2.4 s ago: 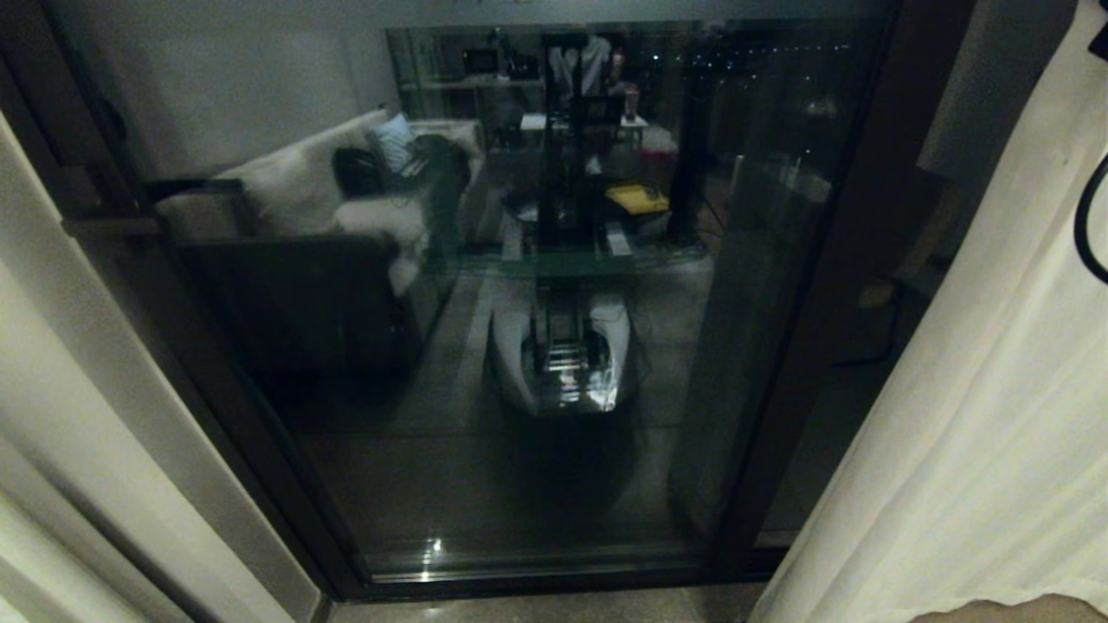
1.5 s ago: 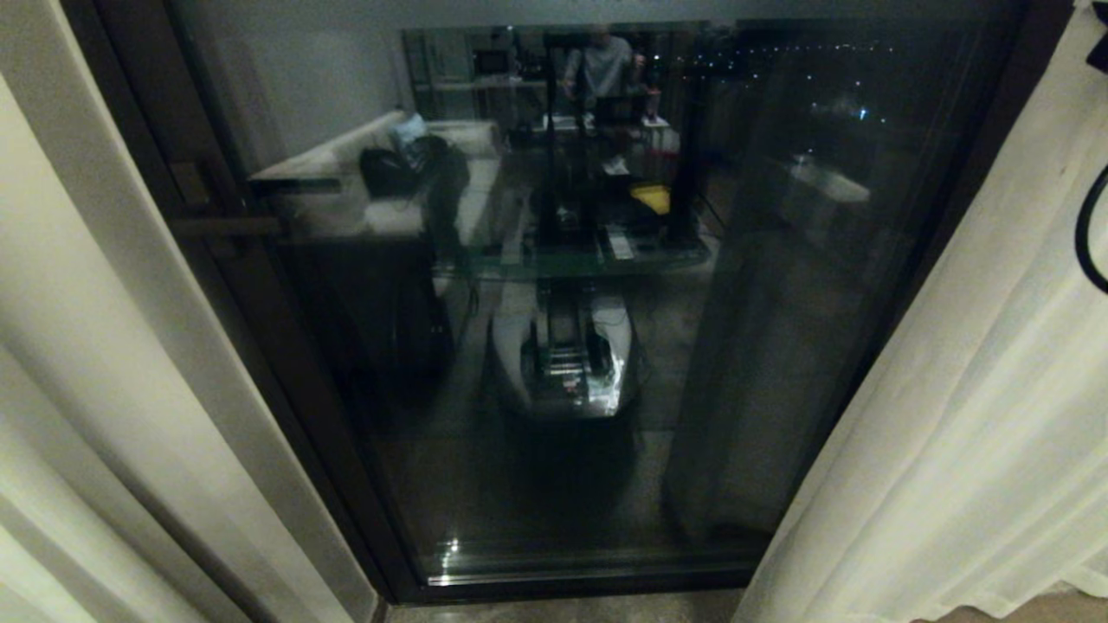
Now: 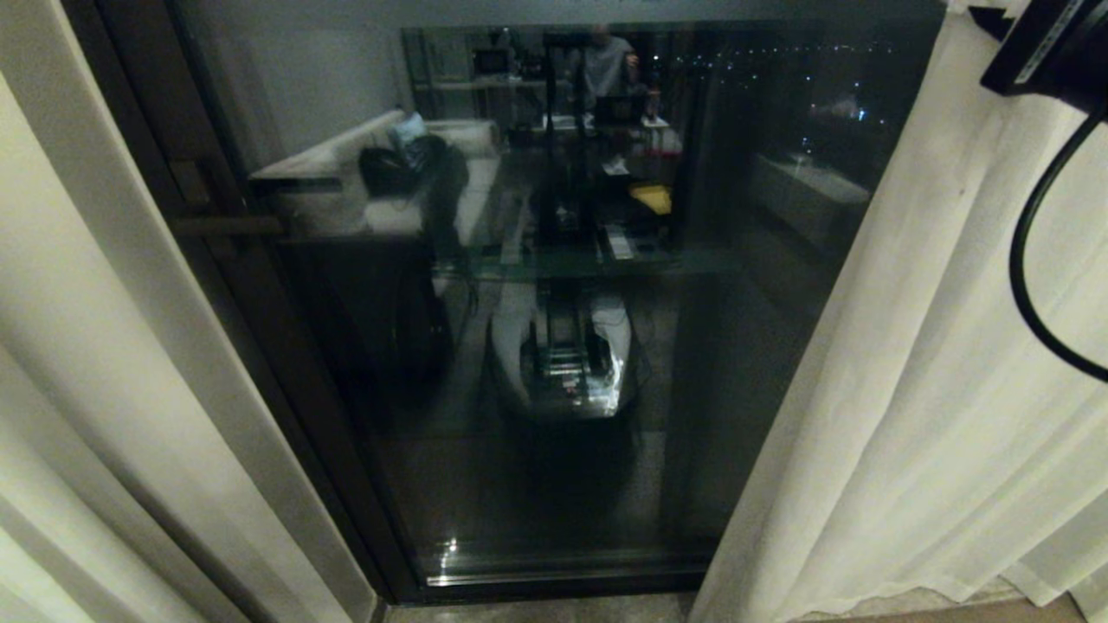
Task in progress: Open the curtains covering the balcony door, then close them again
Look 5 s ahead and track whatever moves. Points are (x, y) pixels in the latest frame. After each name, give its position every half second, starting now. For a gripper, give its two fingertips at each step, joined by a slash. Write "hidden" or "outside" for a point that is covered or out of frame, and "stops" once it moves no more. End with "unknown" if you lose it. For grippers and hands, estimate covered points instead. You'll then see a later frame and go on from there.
white sheer curtain: (945, 350) (933, 338) (929, 334) (943, 339) (954, 351) (973, 378) (975, 381) (978, 384) (986, 392) (993, 399) (992, 398)
right gripper: (950, 2)/(968, 9) (914, 14)/(936, 29) (893, 28)/(915, 45) (938, 31)/(965, 50) (983, 55)/(1013, 76) outside outside outside outside outside outside

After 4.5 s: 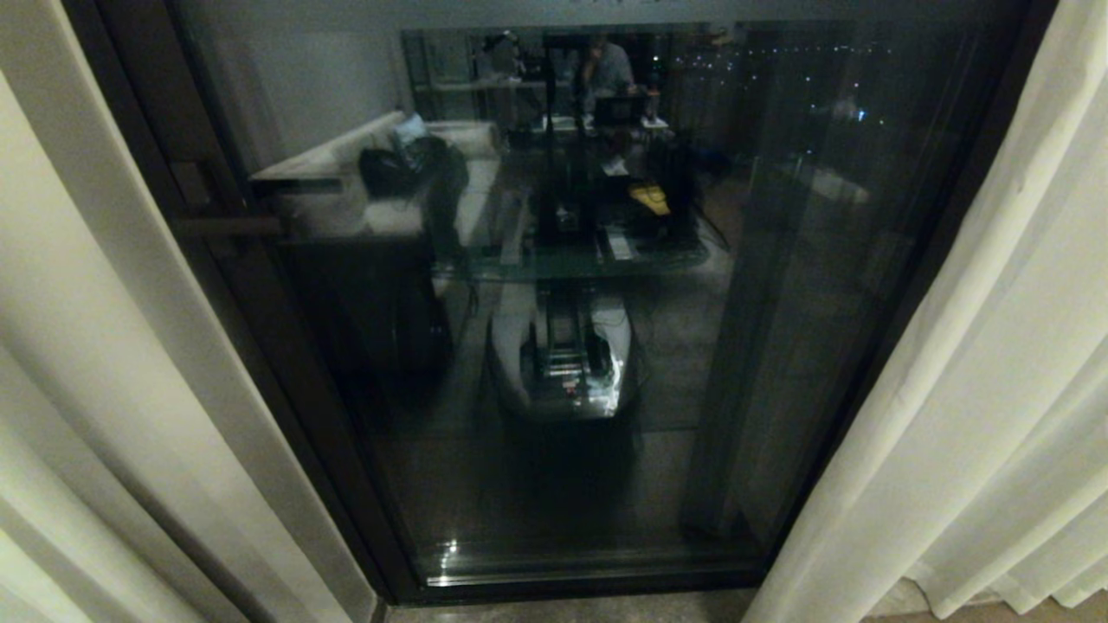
white sheer curtain: (994, 400) (992, 398) (985, 391) (980, 386) (981, 387) (985, 390) (999, 432) (1004, 447) (1005, 448) (1009, 459) (1053, 574)
white sheer curtain: (87, 512) (87, 512) (87, 512) (87, 512) (87, 512) (87, 515) (92, 507) (94, 504) (94, 504) (98, 493) (152, 350)

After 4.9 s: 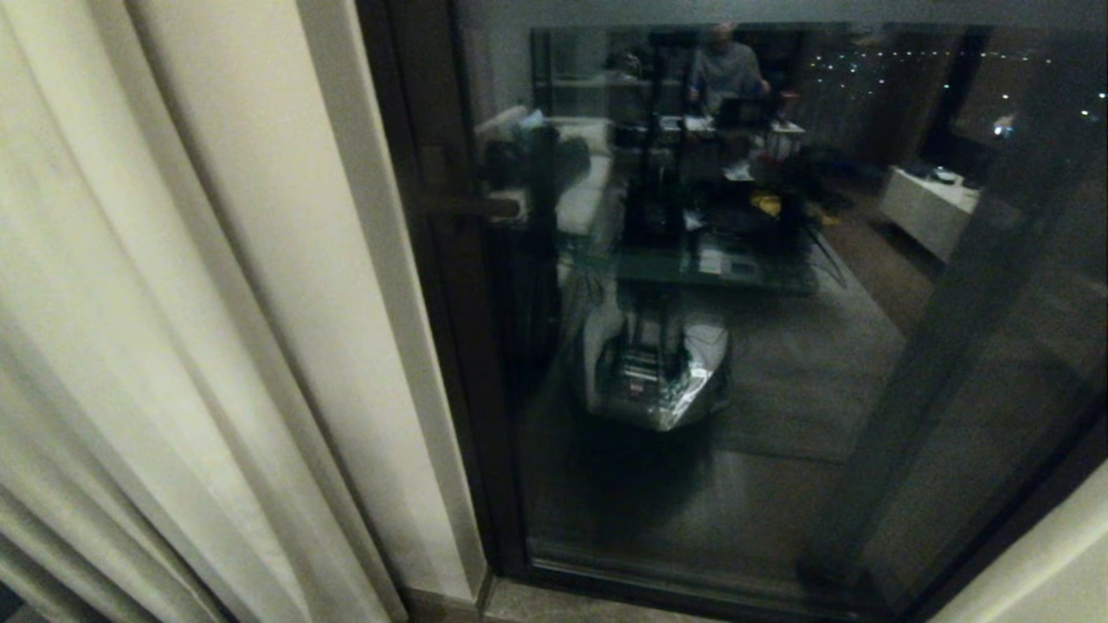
white sheer curtain: (1049, 571) (1075, 591) stops
white sheer curtain: (149, 353) (168, 330) stops

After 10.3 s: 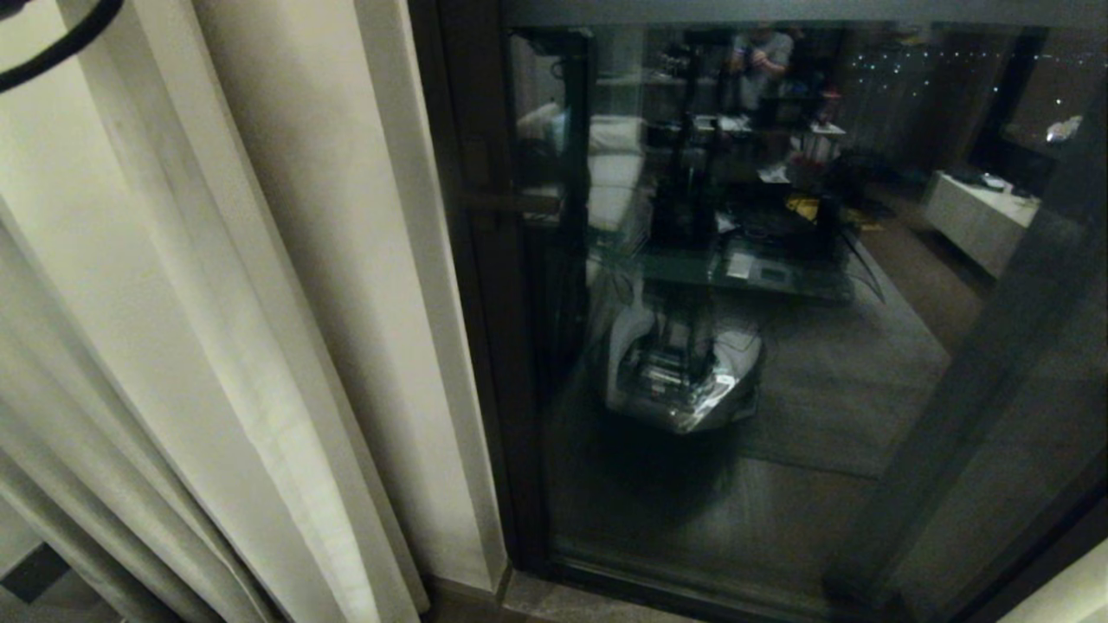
white sheer curtain: (1077, 592) (1076, 591) (1060, 581) (1038, 552) (1017, 510) (993, 453) (960, 406) (926, 358) (908, 335) (911, 339) (927, 355)
white sheer curtain: (168, 332) (165, 333) (149, 346) (149, 348) (151, 350) (156, 351) (162, 351) (167, 351) (173, 351) (208, 347) (301, 340)

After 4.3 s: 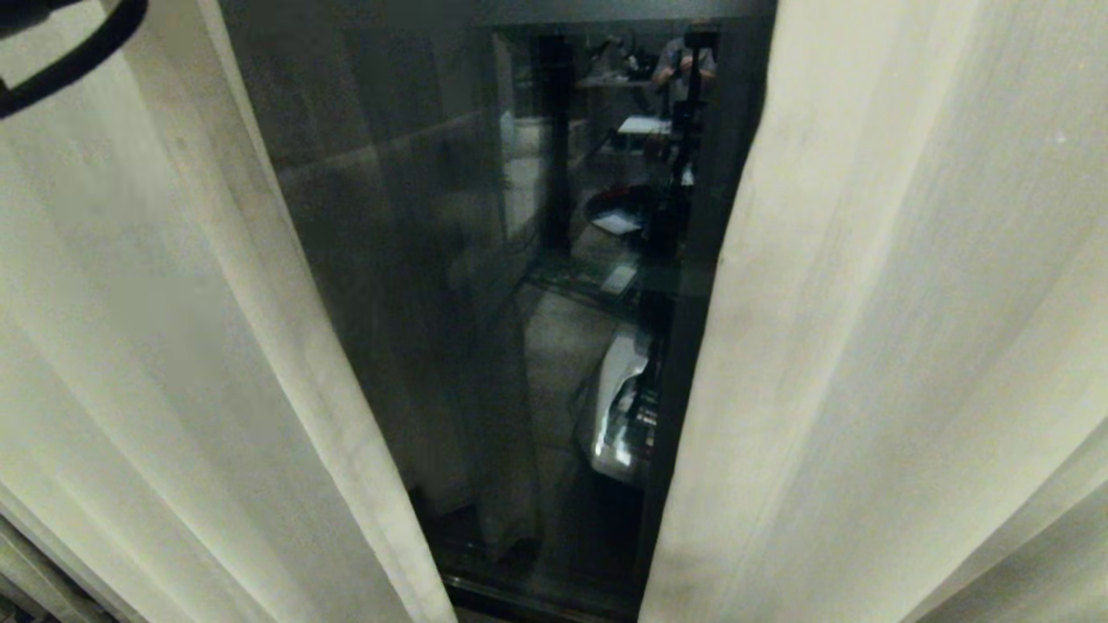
white sheer curtain: (905, 334) (921, 350) (937, 366) (952, 381) hidden hidden hidden hidden hidden hidden hidden
white sheer curtain: (177, 350) (270, 342) (363, 335) (455, 328) (537, 311) (555, 311) (559, 311) (554, 311) stops

